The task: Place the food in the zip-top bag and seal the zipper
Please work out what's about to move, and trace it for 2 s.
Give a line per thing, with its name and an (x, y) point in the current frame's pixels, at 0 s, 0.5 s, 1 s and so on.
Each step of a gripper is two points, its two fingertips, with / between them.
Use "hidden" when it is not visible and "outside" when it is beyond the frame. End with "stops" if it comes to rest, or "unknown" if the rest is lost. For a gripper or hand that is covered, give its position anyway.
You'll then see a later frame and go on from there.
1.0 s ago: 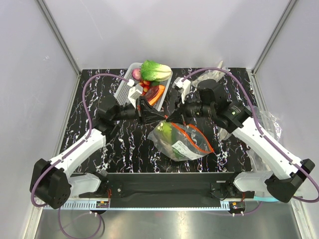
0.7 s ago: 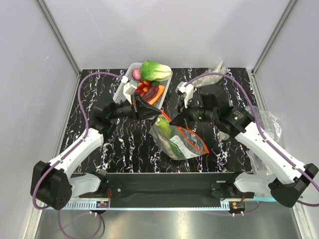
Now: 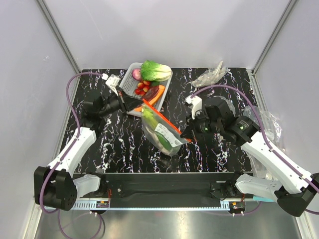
clear zip-top bag with orange zipper and food: (161, 130) (157, 127) (143, 119) (139, 120) (139, 120)
robot's left gripper: (143, 100)/(143, 100) (137, 99)/(137, 99) (111, 100)/(123, 96) (101, 104)/(115, 101) (103, 124)/(118, 126)
robot's right gripper: (182, 135)/(182, 135) (185, 132)/(185, 132) (170, 99)/(184, 96) (185, 101)/(201, 97) (201, 121)/(218, 118)

